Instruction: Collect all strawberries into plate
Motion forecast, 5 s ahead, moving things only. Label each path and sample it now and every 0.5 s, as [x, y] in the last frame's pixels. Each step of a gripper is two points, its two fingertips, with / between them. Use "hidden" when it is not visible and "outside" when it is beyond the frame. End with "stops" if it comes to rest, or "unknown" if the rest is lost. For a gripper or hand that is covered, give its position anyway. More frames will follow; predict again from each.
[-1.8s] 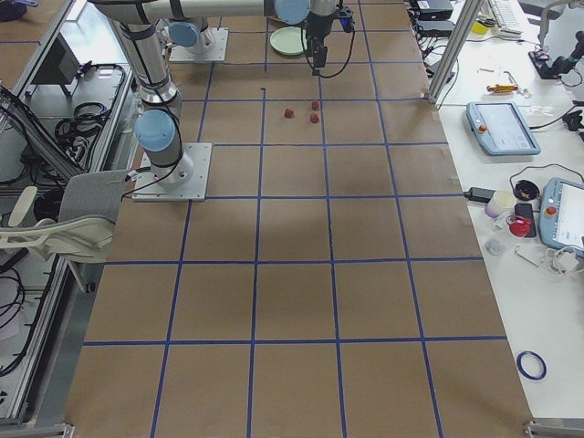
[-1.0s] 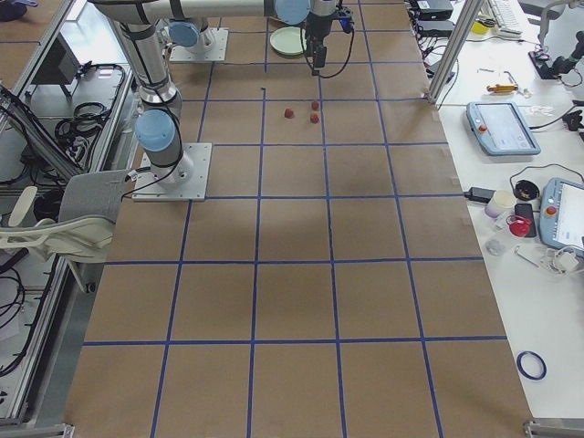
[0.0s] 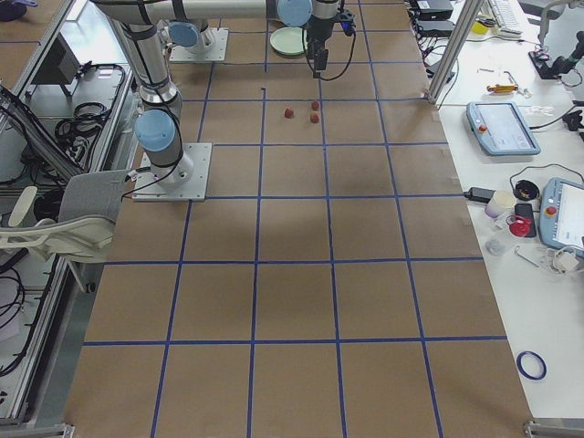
robot's right gripper: [310, 60]/[316, 77] [310, 61]/[315, 78] [310, 62]/[316, 79] [310, 64]/[315, 81] [309, 65]/[315, 83] [308, 67]/[314, 84] [311, 69]/[316, 86] [313, 71]/[319, 88] [314, 77]/[320, 95] [315, 91]/[318, 108] [314, 98]/[314, 114]

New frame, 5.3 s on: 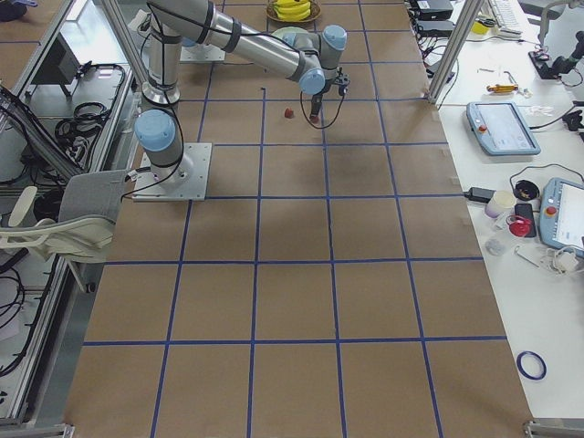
red strawberry: [314, 118] [314, 118] [314, 118] [314, 118] [315, 115] [322, 97] [326, 80] [318, 74] [311, 77] [307, 80] [306, 82]
robot's right gripper: [313, 102]/[311, 117] [312, 106]/[308, 122] [313, 110]/[310, 125] [314, 112]/[312, 125] [314, 117]/[312, 122] [326, 103]/[324, 108] [327, 77]/[326, 83] [318, 72]/[318, 77] [310, 74]/[310, 80] [305, 80]/[305, 86] [303, 79]/[304, 87]

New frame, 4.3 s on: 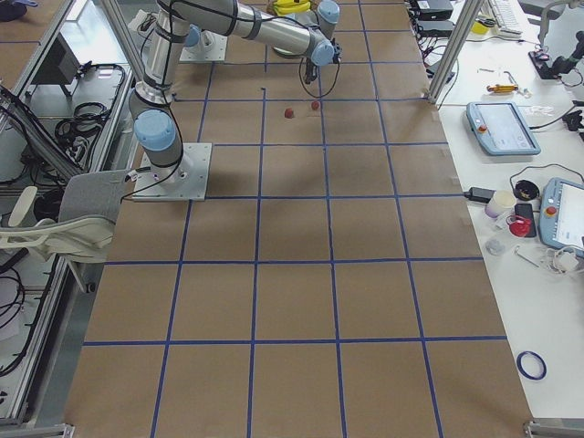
red strawberry: [315, 105] [315, 105] [315, 105] [315, 105] [315, 105] [315, 105] [315, 105] [315, 105] [317, 102] [319, 100] [316, 92]
robot's right gripper: [306, 77]/[307, 83] [303, 80]/[304, 88] [307, 68]/[308, 83] [313, 74]/[318, 89] [311, 86]/[317, 101] [311, 94]/[317, 108] [313, 97]/[319, 112] [312, 100]/[317, 112] [313, 105]/[315, 110] [316, 101]/[318, 107] [318, 88]/[320, 93]

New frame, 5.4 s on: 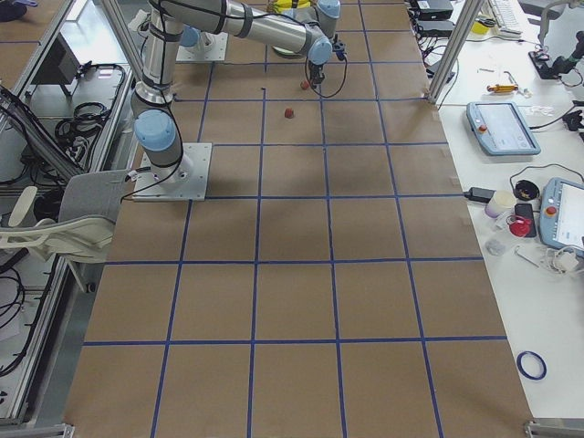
red strawberry: [313, 84] [308, 86] [303, 89] [302, 90] [302, 90] hidden hidden hidden hidden hidden hidden
robot's right gripper: [309, 82]/[310, 87] [302, 84]/[303, 89] [300, 88]/[302, 93] [299, 85]/[303, 94] [298, 75]/[304, 89] [293, 80]/[300, 94] [284, 95]/[292, 109] [286, 99]/[294, 114] [283, 103]/[291, 118] [282, 105]/[289, 119] [284, 111]/[287, 116]

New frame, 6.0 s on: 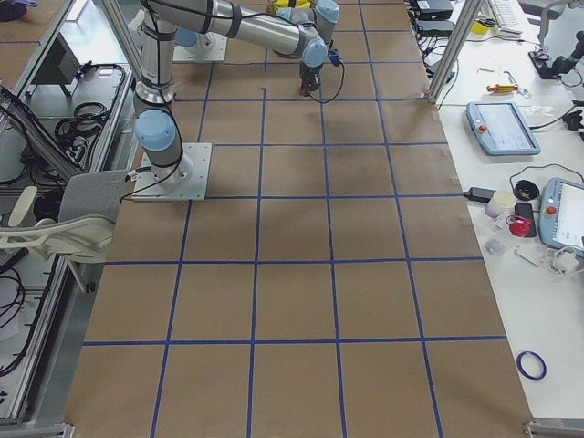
red strawberry: [305, 91] [302, 81] [298, 76] [292, 74] [292, 76] stops
robot's left gripper: [295, 1]/[292, 14] outside/[293, 13] outside/[298, 3] outside outside outside outside outside/[298, 4] [299, 5]/[299, 18] [299, 24]/[302, 36] [298, 41]/[301, 53]
robot's right gripper: [303, 91]/[306, 96] [303, 79]/[305, 84] [293, 71]/[296, 76] [290, 71]/[292, 76] [287, 72]/[290, 77] [284, 68]/[290, 80] [287, 60]/[294, 75] [297, 63]/[303, 79] [300, 69]/[305, 86] [301, 71]/[307, 87] [307, 68]/[311, 85]

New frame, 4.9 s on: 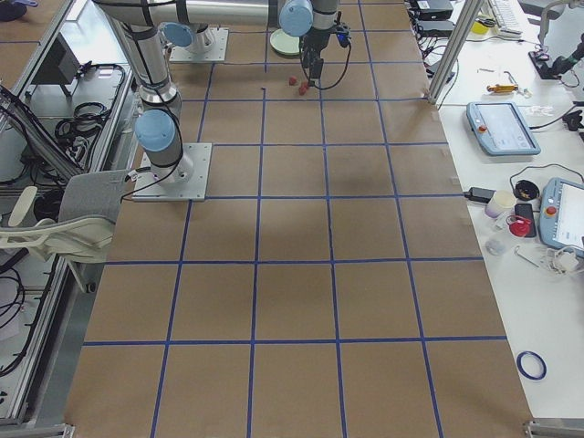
red strawberry: [292, 80] [292, 80] [292, 80] [292, 80] [292, 80] [292, 80] [295, 74] [300, 60] hidden hidden hidden
robot's left gripper: [299, 37]/[302, 49] [297, 47]/[300, 60] [295, 53]/[298, 66] [291, 61]/[294, 73] [291, 69]/[294, 80] [291, 73]/[294, 82] [294, 75]/[295, 79] [302, 55]/[302, 60] [308, 32]/[307, 36] [302, 27]/[301, 31] [302, 25]/[301, 34]

